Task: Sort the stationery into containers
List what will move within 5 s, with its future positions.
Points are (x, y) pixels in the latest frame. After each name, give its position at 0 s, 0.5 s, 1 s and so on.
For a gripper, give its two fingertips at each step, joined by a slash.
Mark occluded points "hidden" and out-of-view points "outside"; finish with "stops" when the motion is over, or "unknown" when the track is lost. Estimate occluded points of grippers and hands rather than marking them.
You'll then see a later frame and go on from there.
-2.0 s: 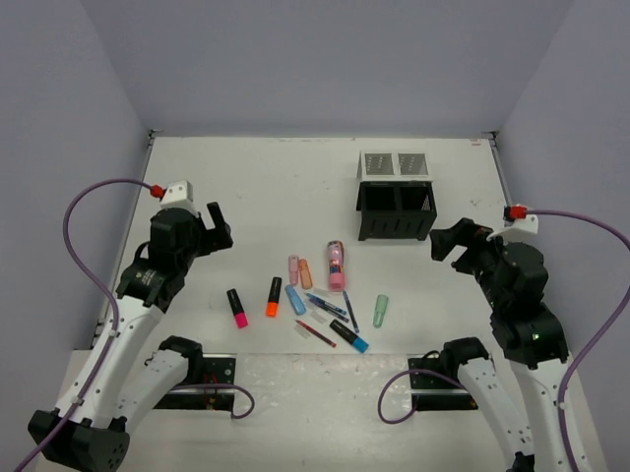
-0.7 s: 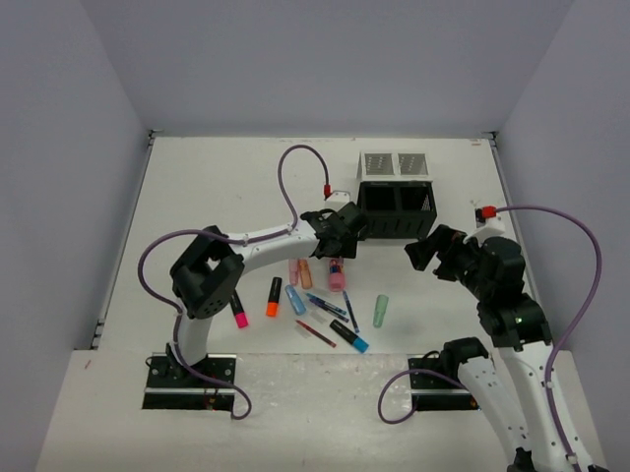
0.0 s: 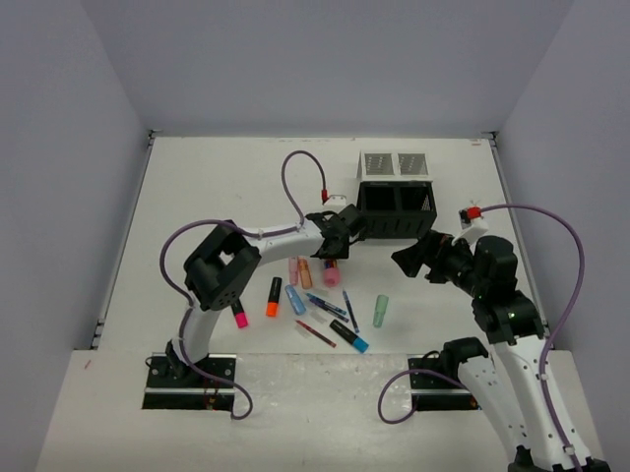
pink-capped tube of colored pens: (331, 264) (331, 217) (333, 223) (328, 220) (326, 214) (325, 213) (324, 213) (352, 187) (390, 155) (387, 160) (384, 166)
robot's left gripper: (319, 251)/(336, 252) (317, 208)/(334, 200) (321, 219)/(332, 208) (321, 219)/(328, 206) (316, 215)/(322, 201) (313, 214)/(318, 200) (310, 215)/(317, 198) (250, 205)/(267, 178) (223, 199)/(258, 187) (207, 217)/(245, 211) (207, 223)/(245, 218)
robot's right gripper: (394, 253)/(421, 257) (370, 256)/(390, 252) (339, 242)/(355, 234) (323, 233)/(335, 227) (310, 233)/(321, 231) (318, 221)/(331, 220) (318, 220)/(326, 219) (360, 191)/(372, 195) (381, 146)/(396, 148) (383, 152)/(398, 152) (381, 156)/(397, 155)

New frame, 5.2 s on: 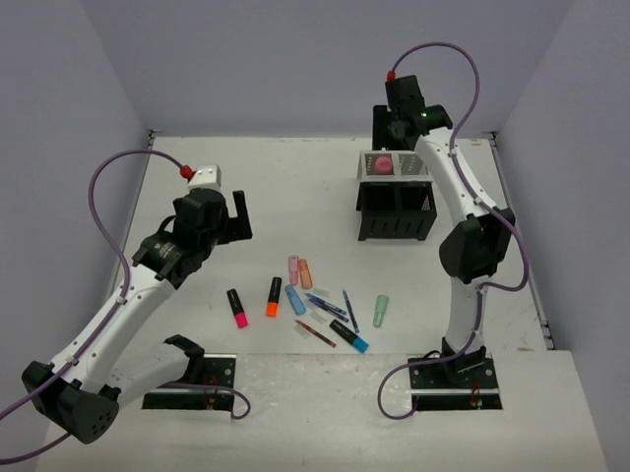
blue pen: (350, 311) (350, 311) (350, 311) (350, 311) (351, 310) (357, 301) (363, 292) (371, 282) (382, 272) (389, 272) (390, 273)
robot's left gripper: (208, 225)/(246, 221) (204, 230)/(242, 225) (200, 233)/(238, 225) (202, 235)/(240, 230) (203, 241)/(241, 237) (206, 240)/(243, 237) (240, 239)/(273, 232) (303, 250)/(317, 240) (313, 279)/(327, 268) (316, 289)/(326, 280) (317, 293)/(324, 287)
robot's right gripper: (379, 147)/(400, 147) (360, 192)/(376, 188) (354, 288)/(360, 286) (350, 302)/(356, 300) (349, 309)/(354, 307) (350, 311)/(353, 310) (359, 303)/(361, 303) (371, 279)/(373, 279) (381, 268)/(383, 268) (389, 270)/(390, 270) (389, 272)/(390, 272)

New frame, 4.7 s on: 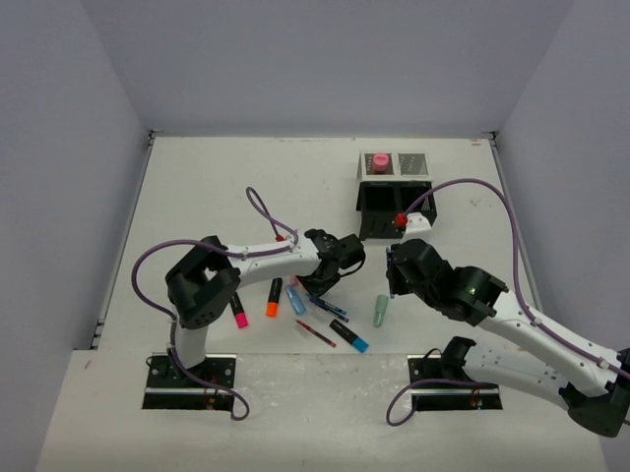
blue pen: (390, 273) (390, 273) (390, 275) (361, 294) (329, 279) (321, 271) stops
clear pen cap: (321, 292) (321, 294) (320, 292) hidden hidden (317, 228) stops
robot's left gripper: (315, 293)/(323, 287) (317, 295)/(324, 289) (323, 290)/(323, 290) (323, 259)/(323, 259) (315, 230)/(315, 230) (318, 230)/(319, 230) stops
robot's right gripper: (389, 272)/(391, 272) (389, 272)/(390, 272) (389, 274)/(390, 274) (360, 294)/(362, 294) (325, 280)/(326, 280) (319, 273)/(320, 272) (321, 271)/(322, 271) stops

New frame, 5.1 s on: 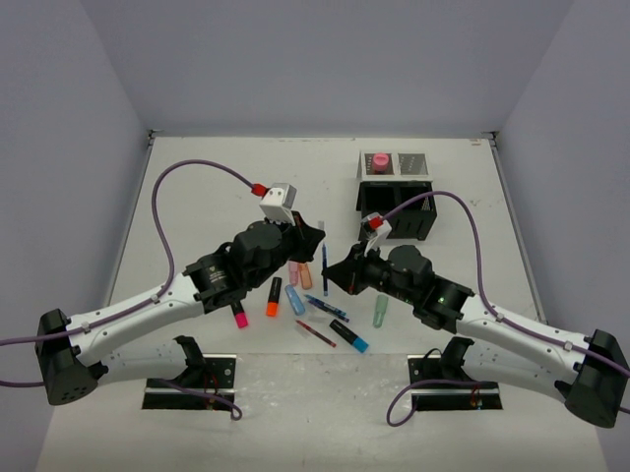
blue pen: (325, 269) (324, 270) (325, 270) (325, 270) (325, 270) (326, 270) (327, 267) (327, 260) (322, 247) (323, 240) (319, 224)
clear pen cap: (321, 229) (322, 228) (325, 231) (322, 230) (322, 228) (323, 229) (324, 230) (324, 226) (319, 216) (317, 211) (320, 196)
robot's left gripper: (321, 232)/(322, 232) (323, 231)/(323, 231) (325, 234)/(325, 234) (322, 233)/(322, 233) (322, 231)/(322, 231) (323, 231)/(323, 231) (324, 233)/(324, 233) (325, 230)/(325, 230) (320, 221)/(320, 221) (319, 217)/(319, 217) (318, 221)/(324, 223)
robot's right gripper: (323, 271)/(324, 270) (323, 272)/(324, 271) (323, 271)/(324, 271) (324, 271)/(325, 270) (323, 271)/(324, 271) (324, 272)/(325, 271) (325, 268)/(326, 267) (326, 259)/(327, 259) (321, 246)/(322, 245) (322, 240)/(323, 239) (318, 226)/(319, 225)

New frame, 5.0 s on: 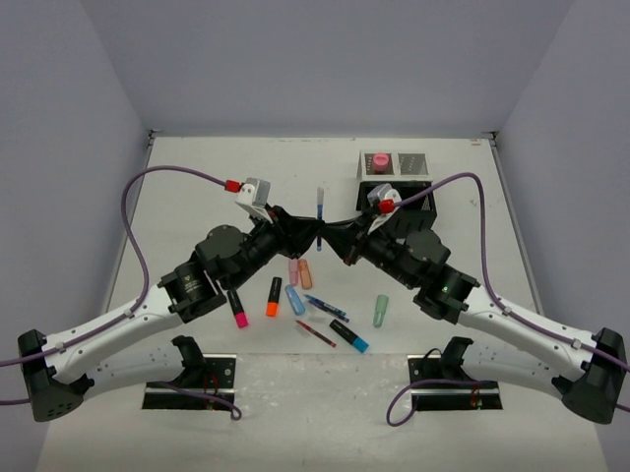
blue pen: (319, 224) (318, 230) (315, 235) (315, 240) (314, 245) (314, 248) (315, 246) (320, 243) (320, 245) (321, 243) (321, 235)
clear pen cap: (320, 196) (318, 203) (312, 208) (310, 212) (310, 218) (310, 221) (309, 220) (315, 216) (313, 220) (315, 218) (314, 208)
robot's left gripper: (318, 221)/(324, 223) (317, 222)/(324, 226) (322, 227)/(323, 228) (323, 231)/(324, 232) (323, 236)/(324, 237) (324, 239)/(325, 240) (324, 237)/(325, 239) (314, 226)/(327, 244) (303, 213)/(317, 233) (309, 200)/(323, 212) (316, 204)/(328, 213)
robot's right gripper: (318, 226)/(319, 225) (320, 231)/(321, 230) (313, 240)/(314, 239) (306, 247)/(309, 241) (293, 256)/(298, 243) (293, 259)/(299, 244) (297, 256)/(297, 253) (301, 254)/(302, 252) (301, 258)/(302, 255) (303, 254)/(304, 251) (302, 247)/(303, 245)

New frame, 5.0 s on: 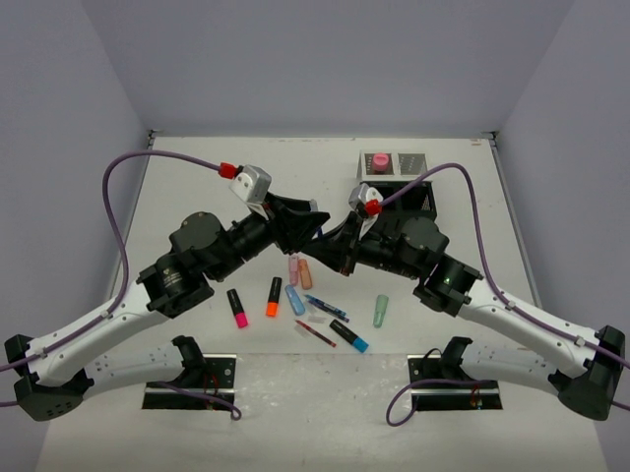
blue pen: (321, 235) (318, 235) (318, 235) (319, 233) (312, 224) (312, 222) (314, 221) (318, 227) (319, 226) (314, 221) (304, 212)
clear pen cap: (314, 208) (311, 208) (310, 208) (313, 207) (304, 197) (304, 196) (305, 195) (311, 201) (312, 199) (307, 194) (296, 185)
robot's left gripper: (316, 204)/(328, 213) (314, 201)/(329, 212) (312, 200)/(323, 207) (323, 204)/(326, 206) (318, 202)/(320, 204) (313, 226)/(313, 226) (268, 177)/(291, 192) (300, 174)/(317, 183) (314, 191)/(320, 195) (319, 188)/(322, 190) (303, 191)/(305, 192)
robot's right gripper: (302, 247)/(304, 245) (301, 249)/(302, 246) (301, 249)/(302, 246) (302, 244)/(303, 242) (296, 231)/(297, 229) (288, 176)/(290, 174) (296, 226)/(297, 224) (299, 235)/(300, 233) (301, 236)/(302, 233) (299, 228)/(300, 226) (279, 210)/(280, 207)

